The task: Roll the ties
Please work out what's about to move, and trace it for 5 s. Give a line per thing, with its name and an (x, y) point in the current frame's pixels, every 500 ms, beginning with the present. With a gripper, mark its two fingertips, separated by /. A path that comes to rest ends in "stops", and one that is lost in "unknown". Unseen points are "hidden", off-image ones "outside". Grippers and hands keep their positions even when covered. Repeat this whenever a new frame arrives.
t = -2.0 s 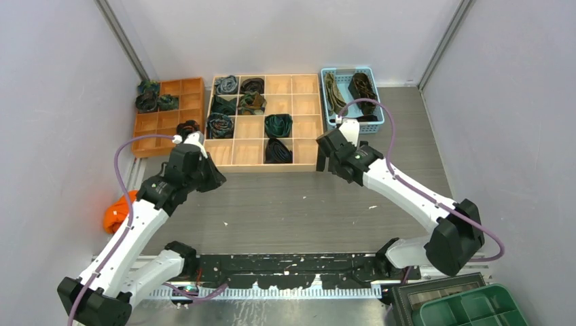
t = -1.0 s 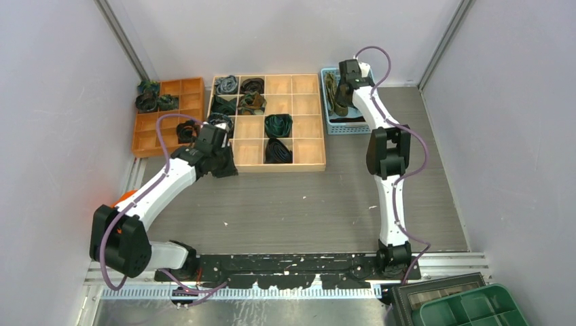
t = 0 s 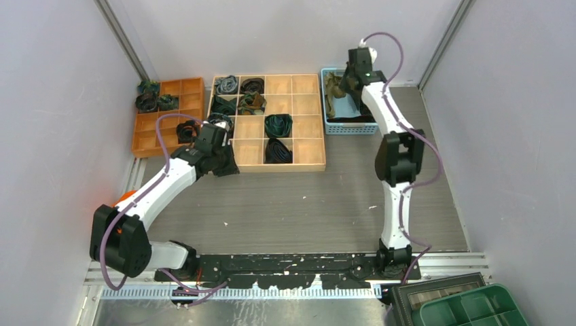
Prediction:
olive patterned tie: (335, 91) (366, 83) (372, 150) (341, 186) (307, 197) (274, 206) (270, 206) (267, 205) (266, 206) (253, 205) (237, 206)
robot's left gripper: (237, 171)/(237, 171) (241, 167)/(241, 167) (261, 175)/(261, 175) (248, 180)/(248, 180) (215, 178)/(215, 178) (195, 179)/(195, 179) (213, 175)/(213, 175) (221, 176)/(221, 176) (217, 176)/(217, 176) (166, 148)/(166, 148) (139, 148)/(139, 148)
robot's right gripper: (342, 88)/(343, 88) (383, 62)/(384, 62) (389, 130)/(390, 130) (348, 174)/(349, 174) (277, 188)/(277, 187) (245, 207)/(262, 196) (296, 179)/(317, 174) (304, 193)/(322, 190) (308, 195)/(309, 195) (217, 193)/(217, 192) (166, 201)/(174, 199)

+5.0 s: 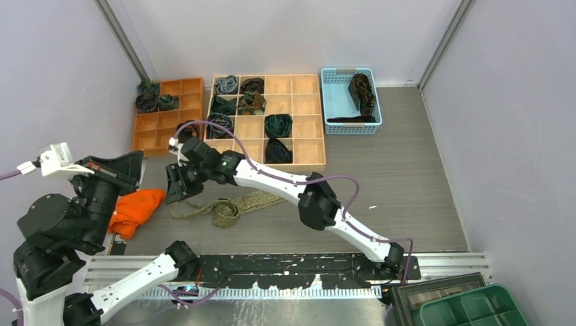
olive patterned tie: (236, 206) (250, 202) (250, 202) (257, 203) (291, 198) (307, 196) (311, 195) (311, 195) (311, 195) (306, 194) (299, 193)
robot's left gripper: (141, 149)/(141, 149) (174, 153)/(174, 153) (189, 158)/(189, 158) (195, 161)/(195, 161) (221, 165)/(221, 165) (229, 178)/(229, 178) (227, 197)/(237, 194) (230, 202)/(231, 202) (231, 199)/(231, 199) (225, 175)/(225, 175) (208, 147)/(208, 147)
robot's right gripper: (167, 203)/(177, 200) (245, 178)/(245, 178) (268, 188)/(268, 188) (279, 192)/(279, 192) (345, 190)/(345, 190) (327, 167)/(338, 167) (308, 169)/(323, 170) (311, 177)/(317, 177) (310, 193)/(310, 193) (315, 196)/(315, 196) (320, 199)/(320, 199)

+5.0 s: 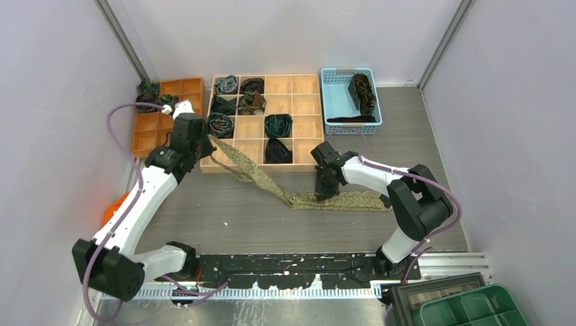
olive patterned tie: (298, 193) (296, 194) (302, 200) (303, 202) (303, 202) (303, 204) (308, 209) stops
robot's left gripper: (207, 144)/(207, 144) (206, 142)/(207, 142) (190, 172)/(198, 167) (198, 169)/(198, 169) (196, 170)/(196, 170) (195, 172)/(195, 172) (196, 176)/(196, 176) (198, 180)/(198, 180) (215, 177)/(215, 177) (222, 176)/(222, 176) (225, 173)/(225, 173)
robot's right gripper: (320, 200)/(320, 200) (319, 200)/(319, 200) (318, 199)/(321, 199) (298, 173)/(298, 173) (268, 187)/(268, 187) (252, 199)/(252, 199) (262, 215)/(262, 215) (279, 203)/(279, 203) (327, 197)/(327, 197) (342, 230)/(342, 230) (348, 222)/(348, 222)

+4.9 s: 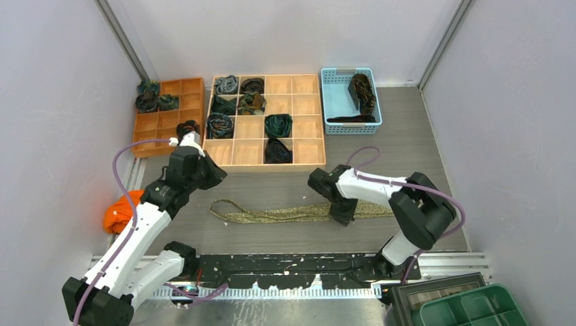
olive patterned tie: (312, 213) (314, 197) (329, 176) stops
robot's left gripper: (225, 173)/(225, 173) (225, 174)/(225, 174) (223, 175)/(223, 175) (200, 175)/(200, 175) (161, 177)/(161, 177) (167, 184)/(167, 184) (174, 188)/(174, 188) (151, 190)/(151, 190) (138, 197)/(138, 197) (137, 200)/(137, 199) (147, 196)/(147, 196)
robot's right gripper: (347, 224)/(347, 224) (358, 196)/(358, 196) (361, 167)/(361, 167) (310, 167)/(338, 165) (260, 185)/(260, 185) (258, 198)/(258, 198) (263, 218)/(263, 218) (247, 217)/(256, 209) (236, 223)/(244, 214) (239, 226)/(246, 217) (240, 225)/(242, 223)

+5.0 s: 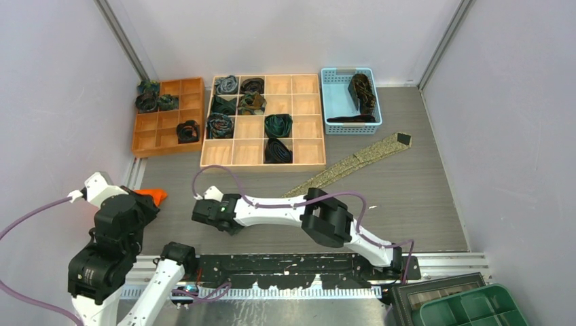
olive patterned tie: (328, 177) (335, 172) (338, 172) stops
robot's left gripper: (149, 195)/(149, 195) (186, 172)/(186, 172) (230, 170)/(230, 170) (241, 182)/(241, 182) (251, 187)/(251, 187) (258, 191)/(258, 191) (263, 193)/(263, 193) (264, 194)/(264, 194) (217, 174)/(217, 174) (175, 192)/(175, 192) (175, 195)/(175, 195)
robot's right gripper: (240, 225)/(242, 223) (244, 201)/(246, 200) (276, 197)/(278, 197) (279, 201)/(288, 199) (285, 195)/(293, 194) (282, 211)/(282, 211) (280, 218)/(280, 218) (269, 209)/(269, 209) (267, 201)/(273, 199) (260, 204)/(272, 193) (267, 205)/(273, 199)

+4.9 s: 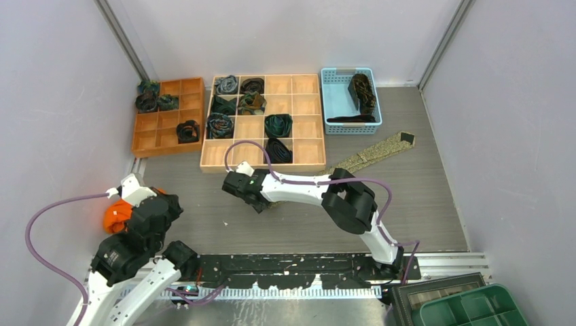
olive patterned tie: (340, 171) (340, 171) (325, 177) (325, 177) (328, 177) stops
robot's left gripper: (175, 195)/(175, 195) (183, 190)/(183, 190) (196, 180)/(196, 180) (209, 174)/(209, 174) (222, 173)/(222, 173) (232, 176)/(232, 176) (231, 175)/(231, 175) (231, 175)/(231, 175) (235, 177)/(235, 177) (238, 179)/(238, 179) (242, 184)/(242, 184)
robot's right gripper: (266, 204)/(273, 197) (266, 204)/(268, 202) (245, 197)/(247, 197) (251, 196)/(252, 197) (265, 198)/(266, 199) (275, 197)/(277, 198) (263, 197)/(264, 197) (266, 196)/(267, 196) (275, 196)/(276, 197) (281, 195)/(286, 196) (274, 196)/(280, 196)

